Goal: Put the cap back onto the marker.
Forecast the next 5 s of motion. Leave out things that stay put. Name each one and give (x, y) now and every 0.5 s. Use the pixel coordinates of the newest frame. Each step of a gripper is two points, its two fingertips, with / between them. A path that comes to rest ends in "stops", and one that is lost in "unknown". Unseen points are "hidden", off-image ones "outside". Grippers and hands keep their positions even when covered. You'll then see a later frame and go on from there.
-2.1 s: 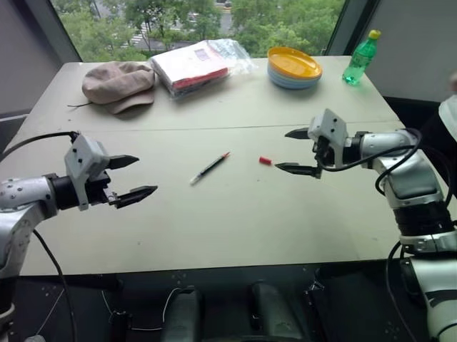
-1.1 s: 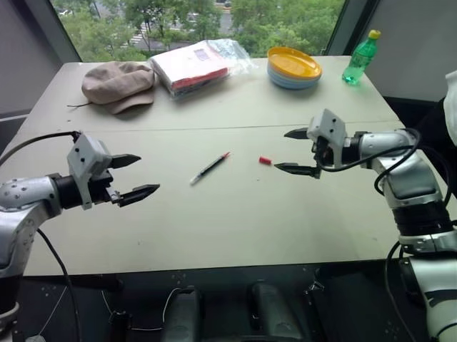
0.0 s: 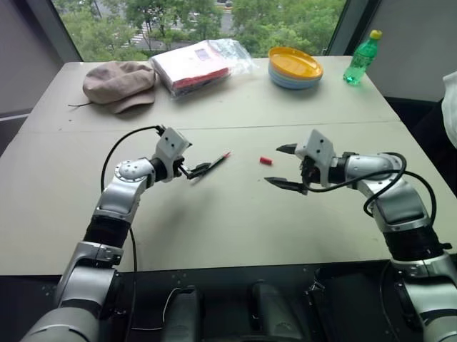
black marker with red tip: (211, 168) (211, 168) (211, 168) (211, 167) (203, 163) (190, 159) (187, 164) (187, 163) (189, 165) (196, 172) (198, 177)
red marker cap: (266, 161) (266, 161) (266, 161) (266, 161) (266, 161) (266, 161) (266, 161) (265, 161) (258, 160) (245, 157) (239, 163)
left gripper: (193, 144)/(211, 164) (198, 152)/(217, 169) (200, 155)/(219, 172) (206, 160)/(217, 169) (203, 160)/(207, 164) (190, 158)/(194, 162) (186, 162)/(190, 167) (186, 161)/(190, 166) (188, 163)/(192, 168) (196, 170)/(197, 176) (198, 174)/(200, 180)
right gripper: (276, 149)/(264, 178) (276, 148)/(264, 177) (276, 148)/(264, 177) (277, 148)/(265, 176) (273, 143)/(260, 169) (266, 140)/(251, 162) (264, 150)/(250, 168) (264, 154)/(252, 168) (257, 158)/(254, 163) (243, 155)/(241, 161) (235, 160)/(235, 166)

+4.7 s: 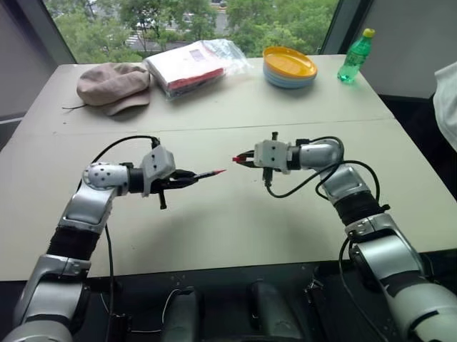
red marker cap: (239, 159) (238, 165) (237, 169) (236, 171) (239, 168) (240, 169) (237, 169) (234, 171) (230, 173) stops
right gripper: (236, 156)/(236, 162) (235, 162)/(235, 169) (234, 166)/(234, 173) (233, 168)/(233, 175) (236, 166)/(236, 172) (237, 166)/(237, 172) (234, 166)/(234, 172) (232, 168)/(232, 174) (230, 170)/(230, 176) stops

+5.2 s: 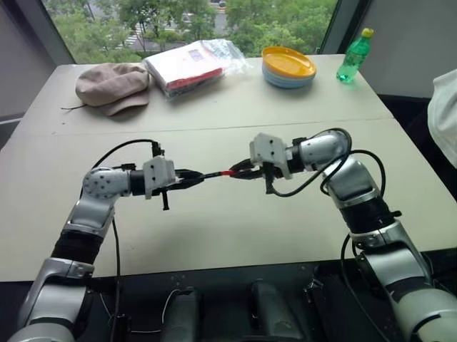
black marker with red tip: (204, 177) (193, 184) (195, 184) (197, 183) (196, 181) (193, 180) (193, 182) (192, 183) (191, 182) stops
red marker cap: (228, 172) (223, 178) (225, 179) (227, 179) (221, 177) (218, 175) (218, 178) (216, 180) (215, 179) stops
left gripper: (204, 174)/(205, 180) (201, 180)/(202, 186) (200, 180)/(201, 186) (199, 181)/(199, 187) (197, 179)/(198, 185) (194, 178)/(195, 183) (193, 180)/(194, 186) (193, 181)/(193, 187) (192, 180)/(193, 185) stops
right gripper: (229, 169)/(229, 176) (221, 175)/(221, 182) (222, 175)/(223, 183) (224, 176)/(225, 183) (221, 174)/(221, 180) (218, 172)/(218, 178) (217, 175)/(218, 182) (216, 176)/(217, 183) (215, 175)/(215, 182) stops

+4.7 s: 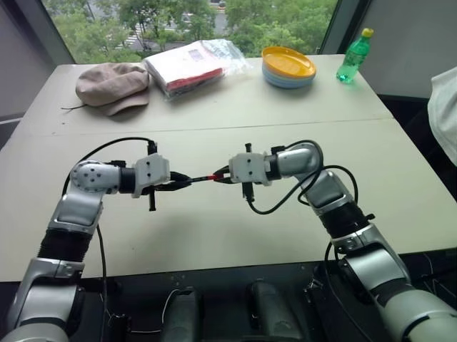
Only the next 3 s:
black marker with red tip: (190, 180) (191, 178) (194, 177) (194, 177) (154, 172) (125, 186) (101, 199)
red marker cap: (214, 177) (215, 175) (218, 172) (216, 168) (169, 154) (134, 168) (104, 182)
left gripper: (191, 178)/(192, 184) (192, 176)/(193, 182) (194, 174)/(196, 180) (193, 174)/(195, 180) (150, 173)/(155, 178) (122, 189)/(129, 191) (93, 202)/(113, 201)
right gripper: (213, 174)/(214, 180) (214, 171)/(214, 178) (214, 170)/(215, 180) (215, 168)/(215, 189) (226, 162)/(223, 180) (230, 150)/(226, 168) (235, 140)/(229, 158)

